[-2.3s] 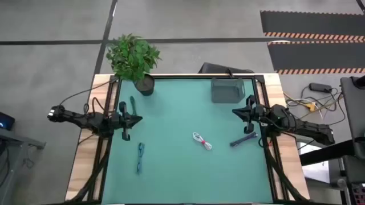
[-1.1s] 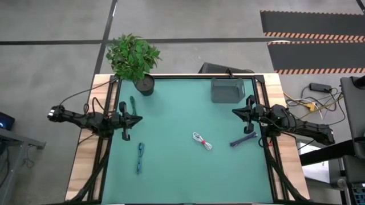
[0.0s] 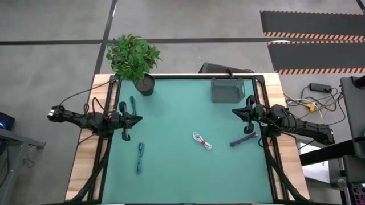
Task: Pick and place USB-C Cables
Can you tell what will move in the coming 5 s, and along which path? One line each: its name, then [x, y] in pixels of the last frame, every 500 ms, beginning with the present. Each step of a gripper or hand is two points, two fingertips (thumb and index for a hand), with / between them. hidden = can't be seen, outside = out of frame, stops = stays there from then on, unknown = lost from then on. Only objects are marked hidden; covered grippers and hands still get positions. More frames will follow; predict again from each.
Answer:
robot's left gripper: [143, 119]/[143, 119] [143, 119]/[143, 119] [143, 119]/[143, 119] [143, 119]/[143, 119] [143, 119]/[143, 119] [143, 119]/[143, 119] [143, 119]/[143, 119] [143, 121]/[143, 121] [130, 111]/[130, 111] [134, 110]/[134, 110] [149, 118]/[149, 118]
robot's right gripper: [231, 112]/[231, 112] [231, 112]/[231, 112] [231, 112]/[231, 112] [231, 112]/[231, 112] [231, 112]/[231, 112] [231, 112]/[231, 112] [231, 111]/[231, 111] [234, 109]/[234, 109] [235, 107]/[235, 107] [232, 109]/[232, 109] [220, 113]/[220, 113]

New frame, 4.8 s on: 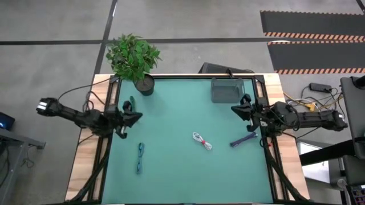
purple coiled USB-C cable: [244, 140] [244, 140] [244, 140] hidden hidden hidden hidden hidden hidden [220, 128] [222, 103]
robot's left gripper: [145, 116]/[145, 116] [155, 121]/[155, 121] [163, 127]/[163, 127] [164, 126]/[164, 126] [164, 126]/[164, 126] [164, 126]/[164, 126] [164, 126]/[164, 126] [164, 126]/[164, 126] [161, 123]/[161, 123] [155, 117]/[155, 117] [155, 117]/[155, 117]
robot's right gripper: [226, 110]/[226, 110] [218, 121]/[218, 121] [228, 144]/[228, 144] [242, 146]/[242, 146] [241, 146]/[240, 140] [242, 146]/[241, 140] [241, 146]/[240, 143] [238, 144]/[238, 144] [226, 143]/[226, 142] [213, 126]/[213, 125] [214, 103]/[214, 102]

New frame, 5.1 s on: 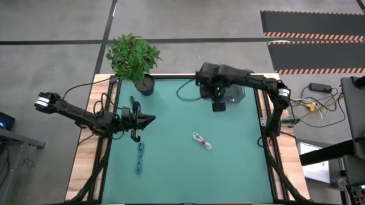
purple coiled USB-C cable: [222, 99] [227, 87] [228, 85] [228, 85] [228, 85] [228, 85] [228, 87] [227, 89] [226, 90] stops
human hand: outside outside [257, 204]/[259, 202] [255, 204]/[258, 200] [256, 204]/[259, 199] [258, 204]/[261, 199] [257, 203]/[260, 198] [252, 202]/[254, 197] [250, 201]/[251, 196] [249, 201]/[248, 193] outside
robot's right gripper: [215, 98]/[215, 98] [224, 84]/[223, 83] [224, 79]/[224, 78] [224, 83]/[224, 83] [226, 85]/[225, 85] [224, 85]/[224, 85] [225, 89]/[225, 88] [223, 90]/[223, 90] [223, 91]/[223, 91] [222, 92]/[222, 90] [224, 90]/[224, 87]

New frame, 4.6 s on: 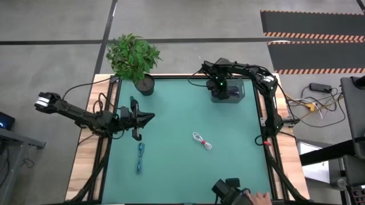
robot's left gripper: [155, 114]/[155, 114] [155, 115]/[155, 115] [161, 125]/[161, 125] [164, 137]/[164, 137] [163, 156]/[163, 156] [140, 165]/[140, 165] [138, 163]/[138, 163] [134, 158]/[139, 160] [137, 155]/[142, 157] [137, 155]/[142, 157] [141, 155]/[141, 155]
robot's right gripper: [223, 92]/[222, 90] [225, 89]/[225, 86] [212, 92]/[212, 90] [210, 112]/[210, 111] [211, 119]/[211, 119] [209, 122]/[209, 122] stops

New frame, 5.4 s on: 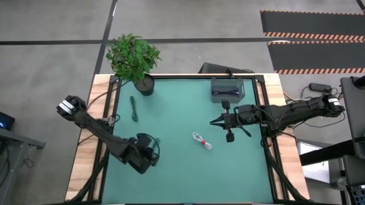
blue coiled USB-C cable: [151, 150] [171, 152] [175, 146] [177, 139] [178, 135] [179, 133] [180, 132] [180, 133] [180, 134] [186, 132] [203, 118]
robot's left gripper: [152, 150]/[152, 150] [173, 154]/[173, 155] [177, 143]/[177, 144] [178, 139]/[179, 139] [179, 134]/[180, 136] [180, 133]/[180, 135] [181, 131]/[181, 132] [181, 132]/[181, 133] [180, 131]/[181, 134] [178, 129]/[179, 138] [177, 128]/[179, 137]
robot's right gripper: [210, 123]/[210, 123] [212, 128]/[212, 128] [201, 135]/[201, 135] [190, 136]/[190, 135] [187, 135]/[186, 125] [184, 137]/[183, 126] [175, 139]/[174, 128] [174, 139]/[173, 132] [173, 135]/[173, 134] [179, 133]/[179, 133] [196, 123]/[196, 123]

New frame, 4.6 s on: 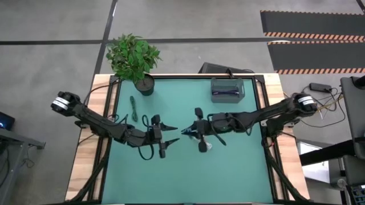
blue coiled USB-C cable: [188, 132] [207, 115] [225, 98] [232, 90] [229, 91] [228, 92] stops
robot's left gripper: [177, 128]/[179, 137] [177, 128]/[179, 137] [177, 127]/[179, 137] [176, 125]/[178, 133] [176, 123]/[178, 132] [176, 123]/[178, 132] [176, 123]/[178, 132] [176, 123]/[178, 132] [175, 123]/[178, 132] [171, 125]/[174, 132] [150, 118]/[156, 121]
robot's right gripper: [182, 131]/[182, 131] [201, 118]/[201, 118] [221, 96]/[221, 95] [225, 89]/[225, 89] [221, 88]/[221, 88] [219, 92]/[219, 92] [219, 93]/[219, 93] [219, 94]/[219, 92] [217, 90]/[217, 87] [215, 89]/[216, 87] [211, 96]/[211, 93]

